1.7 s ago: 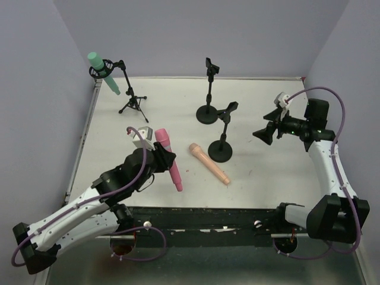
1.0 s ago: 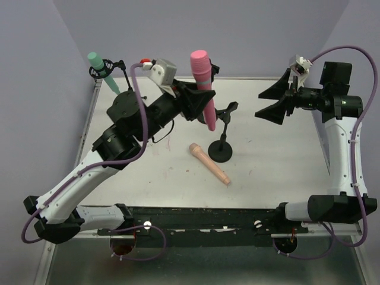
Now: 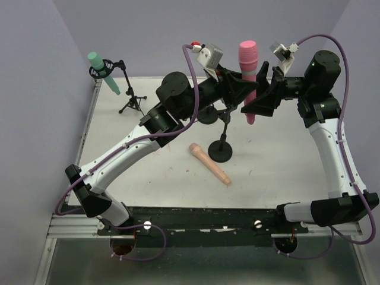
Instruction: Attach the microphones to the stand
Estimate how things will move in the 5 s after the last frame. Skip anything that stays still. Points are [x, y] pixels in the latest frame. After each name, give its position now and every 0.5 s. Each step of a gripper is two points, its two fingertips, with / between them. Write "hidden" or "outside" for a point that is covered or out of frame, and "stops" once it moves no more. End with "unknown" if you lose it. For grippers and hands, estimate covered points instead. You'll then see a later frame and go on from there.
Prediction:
pink microphone: [249, 81] [248, 79] [246, 76] [244, 82] [245, 84] [245, 83] [243, 87] [240, 92] [239, 94] [238, 96] [234, 100]
robot's left gripper: [251, 76]/[258, 82] [251, 74]/[258, 79] [203, 86]/[216, 103] [205, 108]/[215, 128] [217, 104]/[227, 124] [219, 105]/[232, 123] [222, 109]/[230, 119] [222, 108]/[231, 120] [220, 109]/[232, 124] [223, 110]/[229, 117] [225, 113]/[229, 118]
robot's right gripper: [241, 109]/[236, 96] [239, 109]/[236, 103] [239, 96]/[240, 87] [241, 106]/[244, 98] [243, 106]/[245, 98] [243, 105]/[245, 98] [241, 107]/[244, 99] [239, 111]/[241, 103] [239, 111]/[240, 103] [239, 112]/[240, 104] [238, 117]/[239, 108]

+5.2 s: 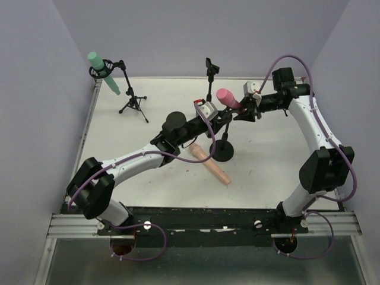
pink microphone: [232, 102] [234, 103] [234, 104] [234, 104] [234, 104] [234, 105] [253, 93] [280, 73] [287, 67] stops
black round-base microphone stand: [224, 135] [224, 135] [224, 135] [224, 135] [224, 135] [224, 137] [240, 121] [262, 97] [269, 91] stops
robot's left gripper: [225, 113]/[229, 119] [224, 112]/[230, 121] [215, 106]/[228, 123] [194, 118]/[208, 136] [184, 129]/[198, 145] [182, 129]/[196, 146] [180, 131]/[194, 148] [180, 134]/[194, 150] [180, 135]/[194, 149] [184, 123]/[199, 132] [198, 98]/[213, 104]
robot's right gripper: [233, 119]/[232, 110] [230, 122]/[229, 113] [232, 126]/[233, 106] [237, 113]/[236, 91] [228, 122]/[225, 102] [229, 117]/[228, 104] [248, 97]/[252, 87] [275, 66]/[285, 61] [272, 72]/[292, 63] [285, 74]/[308, 66] [260, 130]/[273, 117]

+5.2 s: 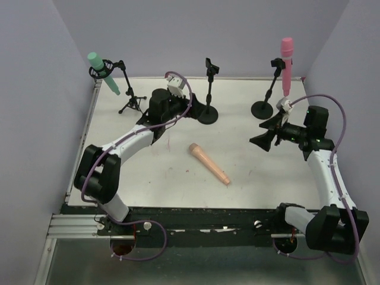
peach microphone: [209, 163] [209, 163] [209, 163] [209, 163] [209, 163] [209, 163] [209, 163] [209, 163] [203, 165] [190, 161] [189, 144]
black round-base microphone stand: [208, 95] [208, 95] [208, 95] [208, 95] [225, 108] [225, 132] [229, 134] stops
robot's left gripper: [191, 102]/[206, 107] [166, 144]/[181, 142] [164, 148]/[178, 144] [164, 149]/[179, 145] [171, 151]/[184, 147] [182, 157]/[197, 153] [188, 162]/[203, 152] [193, 166]/[208, 156] [193, 162]/[202, 156] [185, 157]/[192, 154] [179, 117]/[186, 119]
robot's right gripper: [249, 139]/[258, 125] [216, 106]/[230, 97] [204, 89]/[215, 84] [204, 86]/[208, 84] [216, 97]/[217, 95] [218, 128]/[218, 126] [226, 139]/[228, 123] [235, 139]/[239, 121] [236, 140]/[240, 122] [239, 142]/[243, 123] [244, 129]/[247, 109]

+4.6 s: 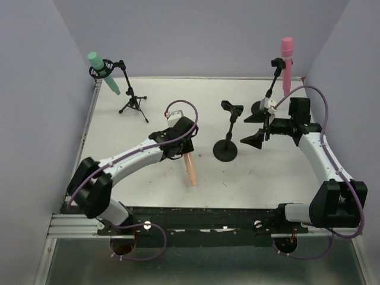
peach microphone: [188, 160] [189, 142] [190, 123] [194, 108] [209, 93] [221, 94] [224, 97] [223, 100] stops
robot's left gripper: [183, 149]/[191, 147] [182, 112]/[188, 116] [191, 105]/[197, 111] [196, 96]/[202, 102] [213, 83]/[216, 91] [227, 87]/[229, 94] [229, 90]/[231, 97] [228, 93]/[230, 100] stops
robot's right gripper: [241, 140]/[244, 121] [240, 127]/[244, 107] [230, 118]/[238, 102] [231, 112]/[234, 106] [231, 116]/[234, 108] [230, 117]/[232, 109] [229, 117]/[231, 109] [229, 118]/[231, 110] [228, 120]/[231, 108] [229, 119]/[232, 111] [230, 120]/[232, 112]

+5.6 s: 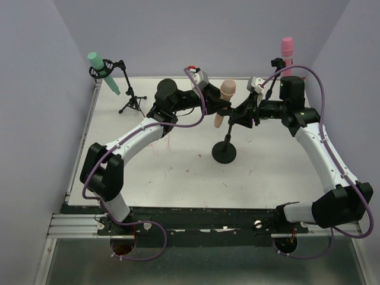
peach microphone: [224, 103] [226, 102] [225, 103] [225, 103] [224, 103] [223, 103] [247, 98] [289, 88] [306, 85] [306, 89] [306, 91]
black round-base microphone stand: [227, 137] [227, 137] [227, 137] [227, 138] [228, 138] [228, 137] [248, 135] [283, 129] [290, 125] [291, 128] [292, 129]
robot's left gripper: [228, 94]/[230, 101] [231, 95]/[233, 102] [228, 93]/[232, 104] [200, 91]/[211, 107] [177, 121]/[189, 134] [160, 128]/[176, 142] [153, 131]/[170, 146] [152, 133]/[169, 147] stops
robot's right gripper: [230, 120]/[232, 112] [230, 120]/[232, 112] [230, 125]/[235, 107] [242, 136]/[246, 116] [230, 140]/[233, 122] [227, 126]/[228, 124] [252, 123]/[252, 122] [284, 117]/[286, 116] [292, 114]/[298, 113] [293, 119]/[313, 114] [284, 140]/[303, 132]

